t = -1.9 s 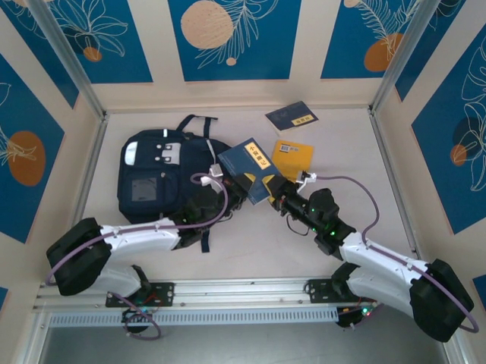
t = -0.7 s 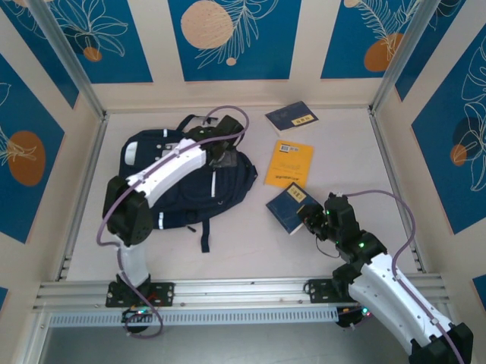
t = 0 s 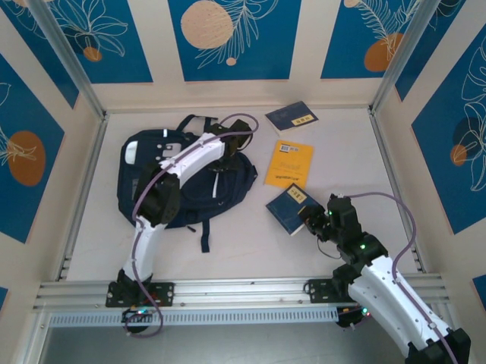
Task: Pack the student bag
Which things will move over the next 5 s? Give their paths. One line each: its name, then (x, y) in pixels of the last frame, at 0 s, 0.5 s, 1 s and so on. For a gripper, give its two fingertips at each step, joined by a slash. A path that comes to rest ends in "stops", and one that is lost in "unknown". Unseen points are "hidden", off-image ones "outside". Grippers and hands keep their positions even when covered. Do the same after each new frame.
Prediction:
navy backpack: (185, 179) (193, 181) (204, 185) (217, 189) (221, 188) (223, 188) (223, 184) (218, 182) (206, 183) (195, 183) (186, 180)
blue book with yellow label: (294, 209) (292, 201) (284, 198) (266, 202) (248, 199) (230, 184) hidden hidden hidden hidden hidden
robot's left gripper: (216, 169)/(223, 169) (218, 168)/(218, 168) (216, 166)/(216, 166) (209, 163)/(209, 163) (211, 161)/(211, 161) (212, 161)/(212, 161) (215, 158)/(215, 158) (214, 154)/(214, 154) (205, 155)/(205, 155) (203, 170)/(206, 169) (189, 174)/(206, 168)
robot's right gripper: (301, 212)/(302, 213) (304, 205)/(305, 206) (295, 196)/(297, 196) (282, 206)/(283, 207) (260, 202)/(261, 203) (247, 185)/(248, 186) (218, 177)/(219, 178) (207, 168)/(216, 176) (229, 176)/(241, 182) (279, 179)/(292, 186) (285, 158)/(297, 165)

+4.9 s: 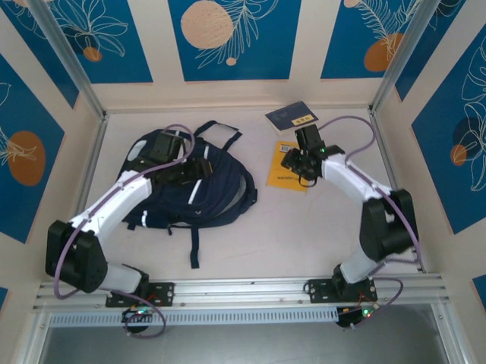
yellow book: (290, 167) (290, 167) (290, 167) (290, 167) (290, 167) (290, 167) (290, 167) (290, 167) (289, 167) (289, 167) (290, 183)
robot's left gripper: (192, 176)/(207, 170) (179, 167)/(198, 162) (197, 169)/(216, 167) (205, 172)/(224, 172) (205, 171)/(224, 171) (205, 171)/(224, 171) (263, 165)/(281, 168) (270, 168)/(287, 169) (270, 169)/(283, 169) (271, 170)/(281, 170) (268, 183)/(281, 183)
robot's right gripper: (288, 163)/(301, 170) (278, 164)/(289, 171) (280, 185)/(291, 191) (294, 161)/(307, 167) (290, 165)/(291, 165) (290, 181)/(291, 181) (313, 167)/(320, 173) (305, 170)/(312, 178) (299, 171)/(305, 177) (299, 166)/(302, 168) (301, 181)/(302, 181)

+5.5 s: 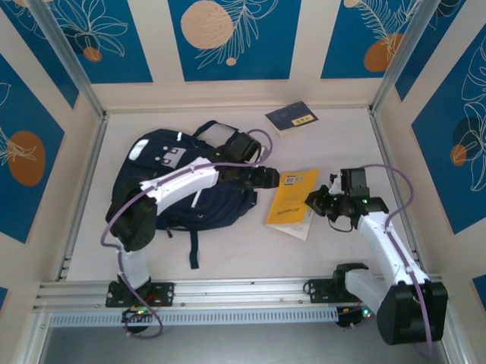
yellow book: (292, 202) (283, 211) (285, 212) (283, 210) (287, 208) (284, 190) (282, 178) (279, 177) (272, 175) (263, 168) (254, 161)
robot's left gripper: (260, 184)/(276, 184) (258, 203)/(274, 198) (265, 204)/(280, 196) (260, 208)/(276, 200) (270, 205)/(274, 202) (274, 185)/(275, 184) (269, 178)/(270, 177) (262, 177)/(267, 174) (271, 182)/(274, 180) (262, 171)/(264, 169) (248, 152)/(249, 150)
robot's right gripper: (306, 201)/(306, 202) (300, 208)/(300, 209) (301, 209)/(301, 209) (300, 208)/(300, 208) (302, 208)/(303, 208) (296, 197)/(304, 211) (285, 179)/(287, 197) (290, 177)/(291, 180) (286, 185)/(286, 187) (287, 182)/(291, 196) (253, 182)/(256, 193)

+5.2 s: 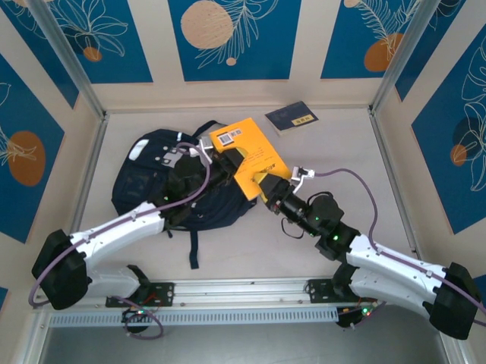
navy backpack: (184, 180) (184, 180) (184, 180) (184, 180) (184, 180) (184, 181) (200, 188) (211, 191) (217, 193) (222, 195) (224, 194)
yellow book: (250, 158) (262, 160) (274, 161) (287, 179) (298, 197) (298, 198) (296, 194) (281, 199) (260, 195) (238, 189) hidden
robot's left gripper: (244, 154)/(245, 152) (243, 152)/(243, 150) (239, 162)/(245, 155) (217, 155)/(242, 158) (197, 170)/(218, 177) (216, 185)/(216, 185) (224, 172)/(224, 172) (218, 159)/(218, 159) (220, 161)/(220, 161) (218, 158)/(218, 158) (222, 158)/(222, 158)
robot's right gripper: (256, 175)/(257, 181) (267, 162)/(267, 166) (274, 162)/(275, 164) (304, 189)/(306, 191) (306, 198)/(308, 200) (306, 197)/(308, 199) (306, 193)/(308, 195) (294, 198)/(295, 200) (269, 197)/(270, 199) (248, 187)/(250, 189) (223, 173)/(225, 176)

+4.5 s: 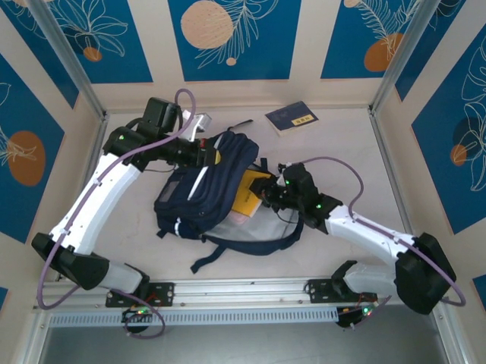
navy backpack: (222, 195) (224, 194) (223, 189) (221, 191) (209, 187) (195, 182) (192, 180) stops
dark navy book with yellow label: (292, 118) (292, 118) (292, 118) (292, 118) (292, 118) (292, 118) (292, 118) (292, 118) (292, 117) (292, 118) (294, 137)
robot's left gripper: (218, 158)/(218, 158) (222, 158)/(222, 158) (218, 150)/(218, 150) (214, 153)/(214, 153) (218, 164)/(218, 164) (204, 171)/(216, 169) (194, 162)/(210, 162) (197, 166)/(212, 165) (199, 168)/(214, 167) stops
robot's right gripper: (248, 187)/(250, 189) (223, 174)/(225, 176) (214, 163)/(227, 176) (239, 179)/(252, 187) (293, 173)/(302, 177) (296, 148)/(305, 156) (292, 127)/(296, 139) (287, 119)/(288, 130) (284, 123)/(285, 129) (285, 122)/(285, 122) (289, 145)/(289, 145)

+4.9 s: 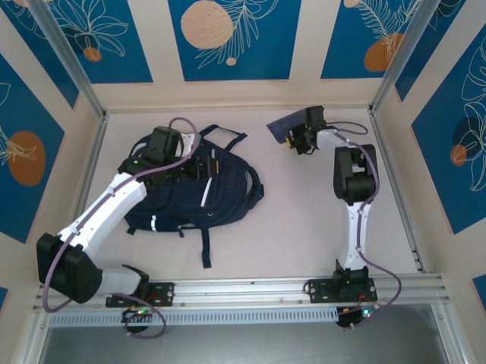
dark navy book with yellow label: (293, 127) (296, 180) (298, 202) (299, 221) (299, 221) (299, 220) (300, 220) (304, 219) (303, 217) (293, 198) (270, 171)
robot's left gripper: (201, 169)/(215, 168) (211, 172)/(225, 173) (242, 183)/(258, 187) (267, 199)/(282, 204) (278, 205)/(292, 209) (284, 211)/(297, 215) (285, 211)/(294, 212) (293, 206)/(298, 205) (299, 213)/(306, 212) (290, 210)/(291, 210) (261, 177)/(262, 177)
robot's right gripper: (287, 141)/(287, 141) (295, 192)/(295, 192) (302, 227)/(302, 227) (315, 220)/(323, 226) (315, 220)/(320, 225) (314, 222)/(319, 227) (314, 222)/(318, 226) (316, 222)/(320, 226) (314, 220)/(318, 225) (315, 205)/(323, 214) (294, 181)/(300, 189)

